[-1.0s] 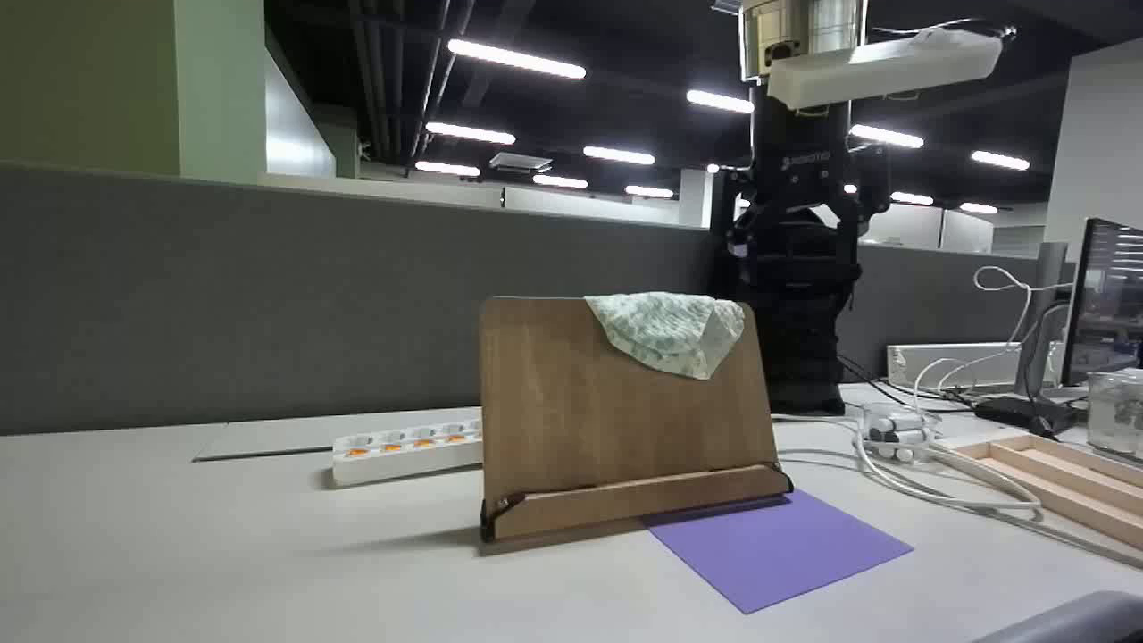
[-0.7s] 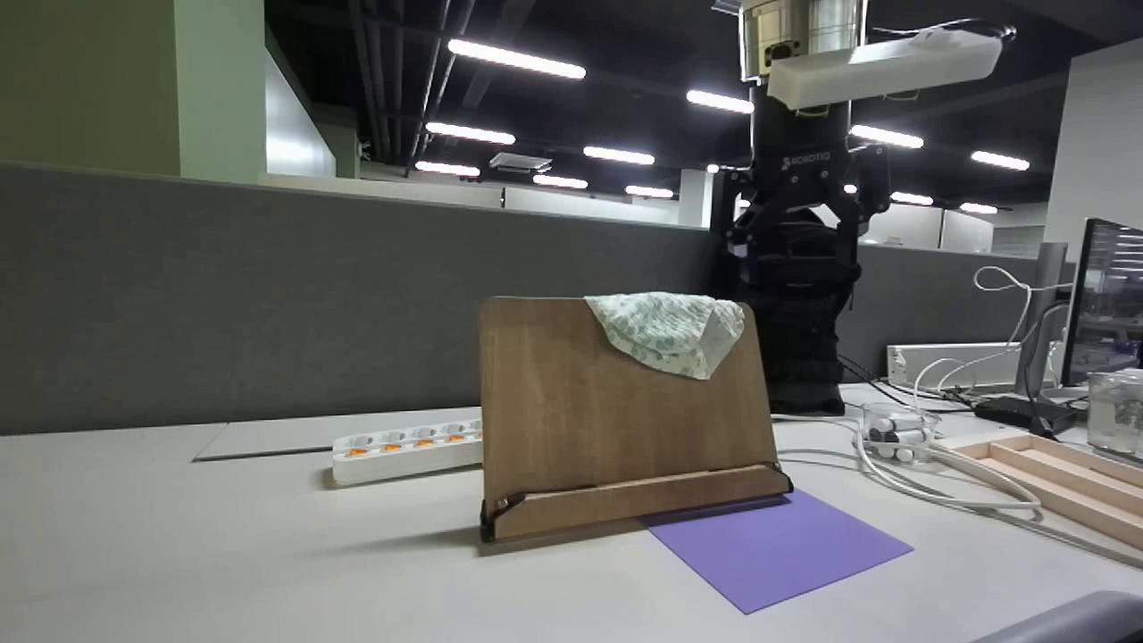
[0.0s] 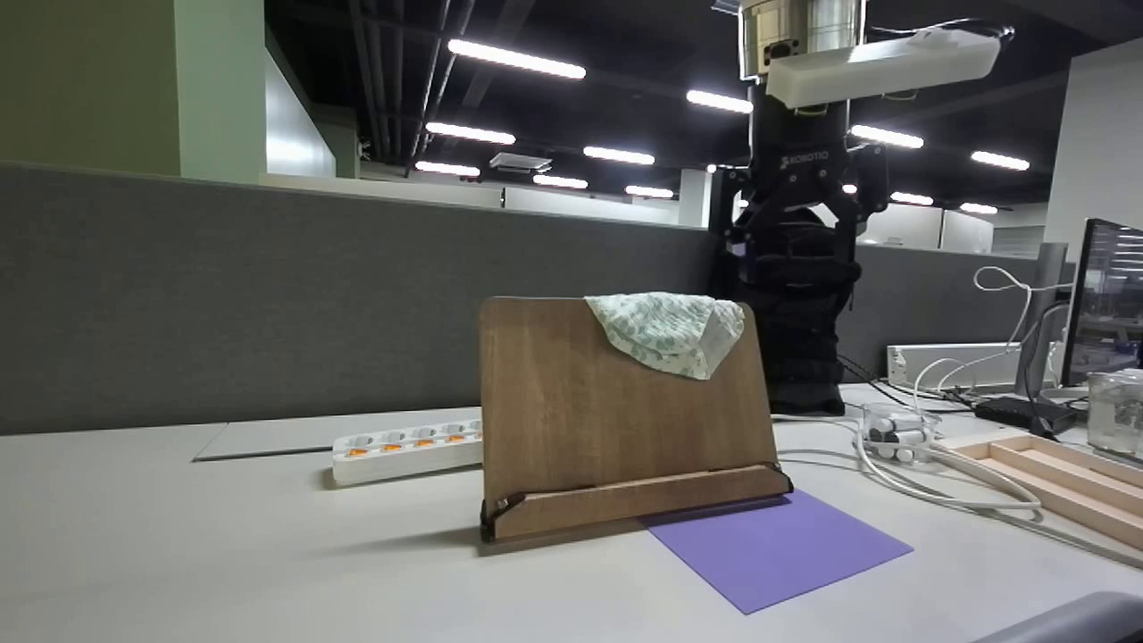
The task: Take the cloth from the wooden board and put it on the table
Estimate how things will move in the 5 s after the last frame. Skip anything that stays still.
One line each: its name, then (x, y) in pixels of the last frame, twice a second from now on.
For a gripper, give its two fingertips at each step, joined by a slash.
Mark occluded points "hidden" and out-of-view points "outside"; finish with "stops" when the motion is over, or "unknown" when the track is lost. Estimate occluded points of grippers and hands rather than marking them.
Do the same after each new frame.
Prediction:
green floral cloth: (666, 334) (666, 334) (666, 334) (666, 334) (666, 334) (666, 334) (666, 333) (666, 332) (690, 311) (719, 284) (779, 302)
gripper: (837, 260)/(750, 276) (764, 262)/(681, 262) (716, 260)/(640, 252) (713, 268)/(639, 261) (704, 286)/(635, 286) (667, 303)/(604, 305) (638, 317)/(596, 319) (625, 316)/(617, 317) (643, 262)/(642, 262) (727, 201)/(726, 201) (808, 230)/(806, 229)

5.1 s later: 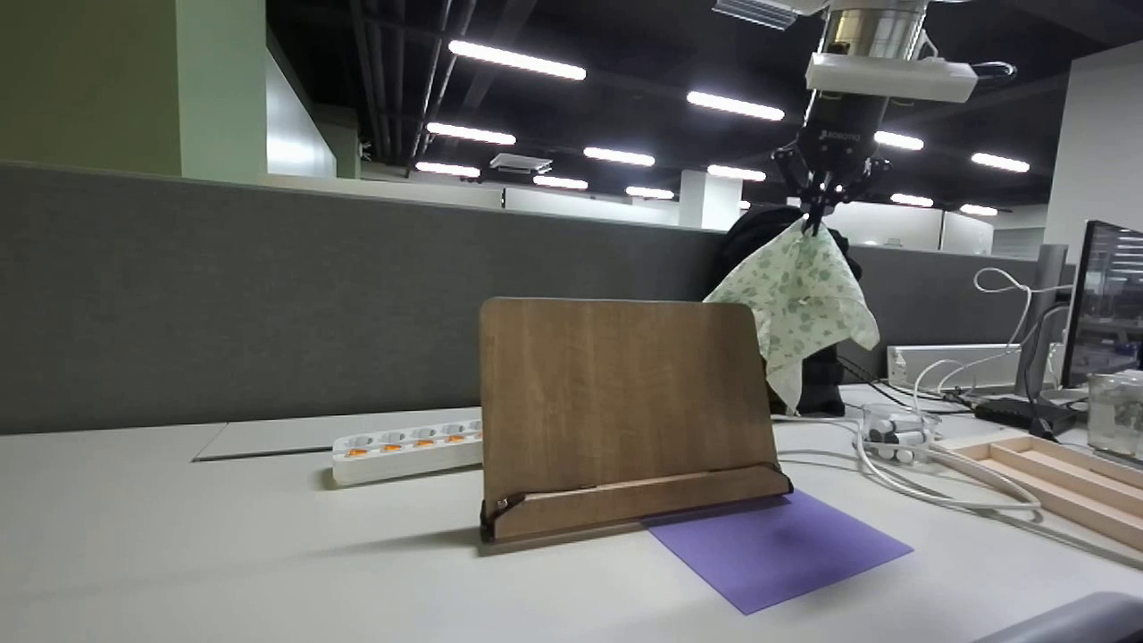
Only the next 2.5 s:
green floral cloth: (788, 305) (795, 318) (875, 375) (847, 393) (847, 468) (847, 468)
gripper: (808, 231)/(807, 231) (822, 244)/(822, 244) (869, 292)/(868, 292) (862, 315)/(859, 315) (855, 310)/(814, 303) (873, 302)/(803, 292)

